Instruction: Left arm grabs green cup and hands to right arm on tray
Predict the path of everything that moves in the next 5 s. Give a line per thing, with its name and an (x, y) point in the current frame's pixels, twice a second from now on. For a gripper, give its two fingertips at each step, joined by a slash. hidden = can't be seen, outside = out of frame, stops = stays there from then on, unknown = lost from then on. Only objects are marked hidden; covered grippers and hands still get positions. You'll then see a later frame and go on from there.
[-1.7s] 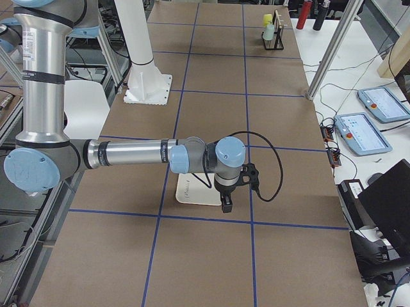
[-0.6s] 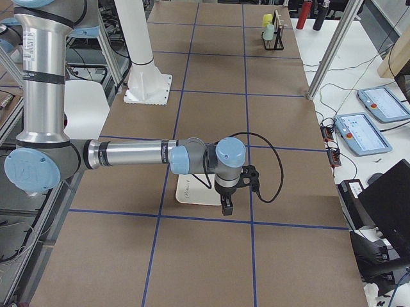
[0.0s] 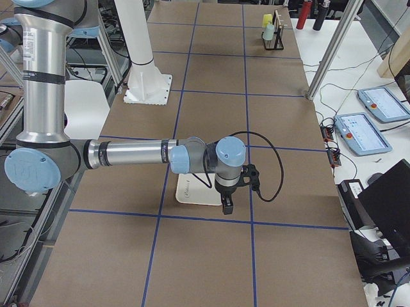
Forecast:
robot's left gripper: outside (244, 5)/(244, 10) (252, 16)/(254, 21) (257, 26)/(260, 32) (259, 32)/(262, 38) (261, 32)/(264, 38) (263, 32)/(266, 38) stops

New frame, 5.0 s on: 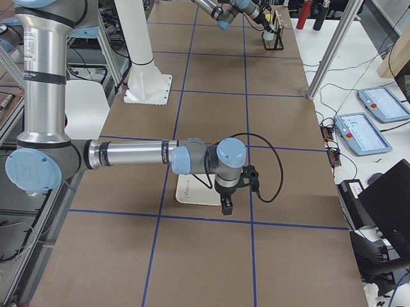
pale green cup: (269, 32) (271, 28) (272, 23) (272, 15) (272, 9) (271, 10) (268, 19) (265, 29) (258, 35) (249, 35) (241, 31)
robot's left gripper: (265, 34)/(268, 39) (267, 31)/(269, 35) (269, 26)/(271, 30) (268, 19)/(270, 23) (268, 9)/(270, 13) (267, 10)/(271, 13) (265, 16)/(270, 18) (261, 32)/(267, 31) (253, 42)/(259, 38) (243, 42)/(251, 36) (234, 38)/(244, 31)
robot's right gripper: (221, 189)/(225, 211) (221, 189)/(225, 210) (221, 189)/(225, 210) (222, 187)/(226, 208) (229, 180)/(234, 201) (252, 148)/(257, 166) (262, 119)/(263, 137) (259, 93)/(256, 112) (252, 72)/(247, 91) (239, 59)/(237, 78) (229, 47)/(229, 66)

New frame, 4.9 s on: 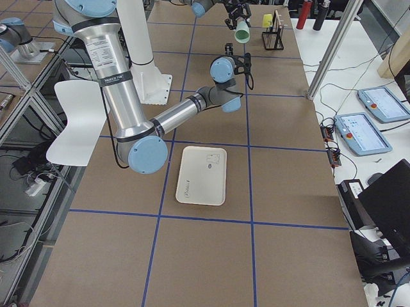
pale green cup: (242, 31) (238, 30) (233, 28) (230, 29) (226, 31) (223, 33) (221, 33) stops
robot's left gripper: (237, 39)/(246, 32) (229, 37)/(239, 31) (226, 36)/(237, 31) (223, 36)/(234, 31) (218, 39)/(229, 34) (216, 40)/(227, 36) (213, 42)/(224, 39) stops
robot's right gripper: (231, 51)/(231, 70) (226, 41)/(227, 59) (223, 38)/(224, 56) (223, 35)/(225, 53) (223, 36)/(225, 53) (222, 37)/(223, 53) (222, 38)/(223, 53) (221, 39)/(222, 52) (220, 39)/(221, 52) (220, 41)/(221, 49) (220, 42)/(221, 48)

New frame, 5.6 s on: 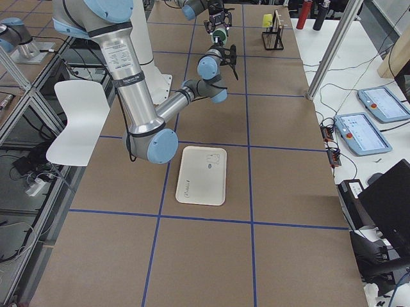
pale green cup: (220, 35) (220, 36) (221, 37) (230, 51) (240, 66) (249, 83) (248, 116) (226, 150) (213, 162) (202, 169) (202, 169)
robot's left gripper: (213, 44)/(224, 40) (211, 44)/(226, 39) (210, 44)/(226, 38) (211, 44)/(227, 38) (214, 44)/(229, 37) (224, 41)/(236, 33) (237, 36)/(245, 30) (245, 34)/(252, 30) (248, 32)/(255, 29) stops
robot's right gripper: (221, 43)/(221, 46) (221, 44)/(221, 45) (222, 45)/(222, 46) (231, 48)/(231, 49) (244, 61)/(244, 62) (253, 89)/(253, 90) (251, 127)/(251, 127) (230, 158)/(230, 158) (213, 168)/(213, 169) (207, 172)/(208, 173) (207, 173)/(208, 175)

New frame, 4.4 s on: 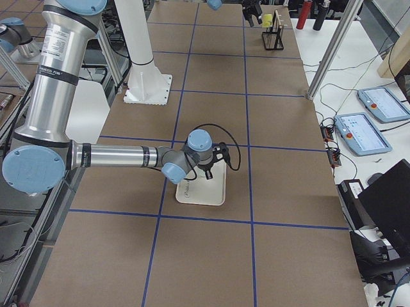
robot's left gripper: (249, 32)/(256, 29) (248, 32)/(256, 29) (250, 28)/(257, 25) (256, 19)/(262, 19) (255, 13)/(256, 17) (247, 7)/(246, 12) (235, 3)/(233, 9) (228, 5)/(226, 10) (221, 7)/(219, 11) (217, 5)/(216, 9) (218, 2)/(217, 7)
robot's right gripper: (208, 171)/(208, 172) (207, 173)/(207, 174) (206, 169)/(210, 180) (207, 160)/(213, 177) (212, 165)/(220, 183) (209, 171)/(216, 191) (213, 173)/(220, 194) (211, 189)/(217, 210) (207, 190)/(211, 212) stops

